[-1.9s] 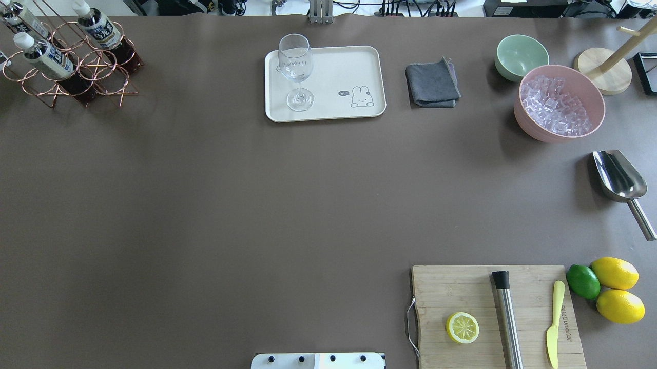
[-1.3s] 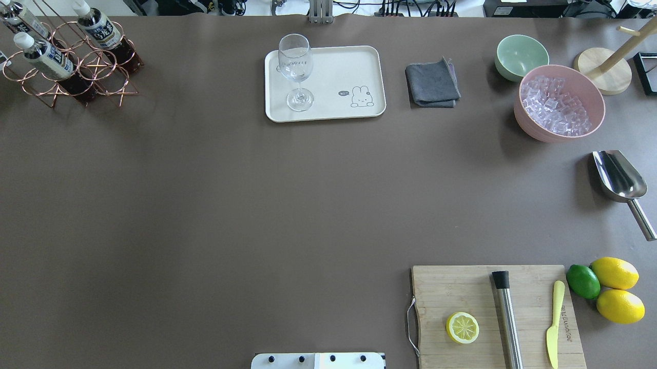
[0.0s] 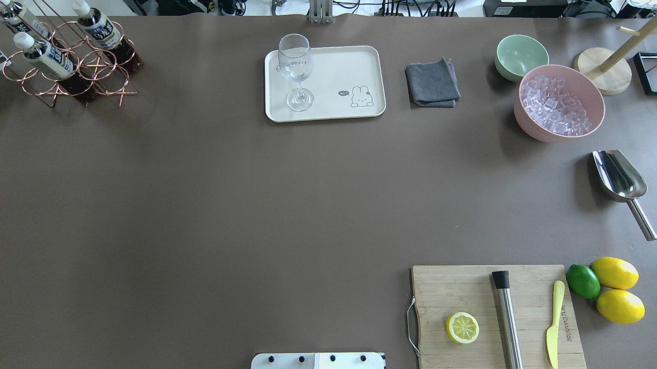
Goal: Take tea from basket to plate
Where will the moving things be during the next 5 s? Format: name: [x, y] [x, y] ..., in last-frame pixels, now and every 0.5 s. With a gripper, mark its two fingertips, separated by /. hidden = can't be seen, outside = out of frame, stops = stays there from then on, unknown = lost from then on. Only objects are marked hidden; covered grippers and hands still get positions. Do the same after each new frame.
robot's right gripper: outside outside [628, 101]/outside [608, 112]/[637, 102] [594, 133]/[621, 122] [588, 112]/[616, 100] [567, 101]/[593, 86] [560, 106]/[586, 90] [542, 96]/[563, 74] [535, 99]/[554, 74] [535, 104]/[554, 79]

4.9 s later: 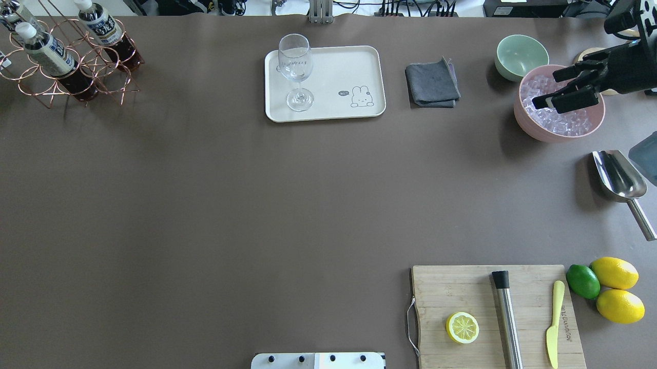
copper wire basket: [68, 58] [69, 77] [100, 126] [160, 185] [224, 245] [259, 264] [282, 269] [291, 261] [300, 233] [317, 227] [316, 235]
tea bottle with white cap: [107, 33] [111, 39] [153, 78] [213, 140] [276, 205] [309, 225] [332, 228] [342, 223] [350, 199] [362, 195] [360, 208]
tea bottle with white cap: [57, 63] [49, 78] [89, 128] [152, 193] [218, 260] [252, 282] [275, 287] [284, 277] [296, 248] [312, 242] [310, 251]
tea bottle with white cap: [27, 27] [15, 42] [38, 88] [102, 149] [173, 213] [209, 233] [231, 238] [240, 228] [254, 200] [274, 197] [272, 203]
robot's left gripper: outside outside [17, 22]/[19, 7] [146, 148]/[148, 133] [214, 233]/[215, 218] [241, 256]/[243, 239] [254, 251]/[257, 234] [281, 205]/[283, 190] [298, 194]/[299, 180] [300, 192]/[301, 179] [303, 195]/[304, 182]
robot's right gripper: [535, 103]/[554, 78] [523, 111]/[540, 82] [511, 117]/[527, 86] [513, 111]/[528, 79] [513, 112]/[528, 79] [514, 113]/[529, 79] [511, 113]/[526, 78] [507, 110]/[524, 78] [501, 112]/[518, 78] [494, 117]/[510, 80] [476, 121]/[491, 81]

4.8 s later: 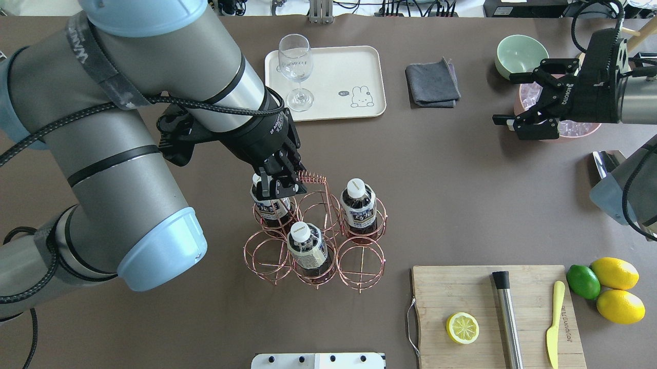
tea bottle with white cap: [359, 208] [360, 207] [361, 208] [362, 209] [362, 210] [362, 210] [362, 210] [362, 212] [361, 212] [366, 209] [372, 202]
robot's right gripper: [488, 120]/[504, 82] [445, 130]/[460, 87] [416, 143]/[430, 98] [387, 171]/[399, 125] [370, 201]/[380, 155] [355, 212]/[367, 168] [348, 213]/[361, 172] [348, 212]/[359, 175] [352, 202]/[357, 185] [362, 197]/[366, 181] [370, 185]/[374, 169]

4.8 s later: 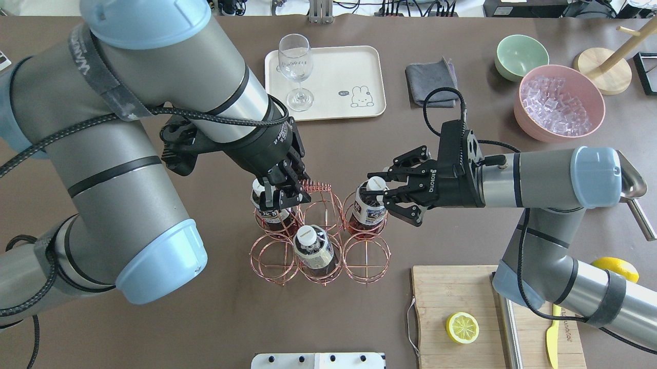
copper wire basket: [320, 236] [323, 229] [330, 221] [331, 219] [329, 221] [323, 229] [323, 227] [323, 227] [253, 206] [165, 179] [87, 153]
tea bottle with white cap: [370, 206] [375, 195] [384, 179] [388, 174] [390, 163] [391, 139] [414, 76] [418, 62] [404, 51] [386, 39] [369, 30]
tea bottle with white cap: [316, 250] [317, 244] [321, 235] [322, 234] [321, 236] [317, 244] [317, 242] [317, 242] [242, 217] [148, 187] [65, 157]
tea bottle with white cap: [273, 206] [278, 198] [285, 188] [286, 186] [284, 188] [279, 197] [279, 196] [279, 196] [208, 170] [120, 138] [42, 108]
robot's left gripper: [304, 202]/[305, 189] [299, 194]/[301, 181] [296, 189]/[298, 176] [297, 189]/[298, 176] [300, 194]/[301, 181] [301, 196]/[303, 183] [301, 197]/[303, 183] [276, 160]/[277, 146] [159, 78]/[162, 65] [23, 66]/[30, 53] outside
robot's right gripper: [369, 187]/[373, 172] [374, 176]/[378, 160] [385, 157]/[389, 141] [388, 148]/[393, 133] [392, 128]/[398, 112] [409, 81]/[416, 65] [423, 41]/[434, 27] [414, 7]/outside outside outside [357, 8]/[368, 1]

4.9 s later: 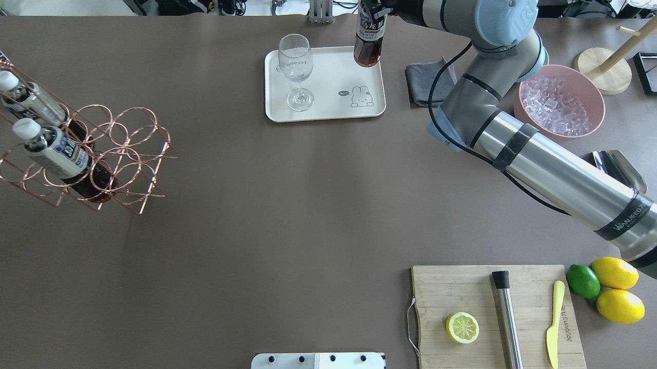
copper wire basket: [88, 156] [77, 136] [65, 115] [63, 108] [65, 86] [66, 84] [67, 90] [68, 95] stops
tea bottle with white cap: [371, 28] [361, 43] [352, 57] stops
tea bottle with white cap: [67, 160] [51, 138] [36, 117] [31, 107] [35, 87] [37, 83] [38, 88] [39, 92] stops
tea bottle with white cap: [43, 111] [34, 94] [25, 77] [22, 70] [22, 50] [24, 46] [25, 51] [26, 55] stops
robot's right gripper: [357, 6]/outside [353, 20]/[364, 13] [346, 32]/[358, 25] [345, 36]/[356, 30] [347, 35]/[359, 28] [343, 41]/[370, 25] [350, 45]/[382, 26] [380, 76]/[409, 56] [436, 87]/[461, 70] [536, 76]/[562, 61] [653, 87]/outside

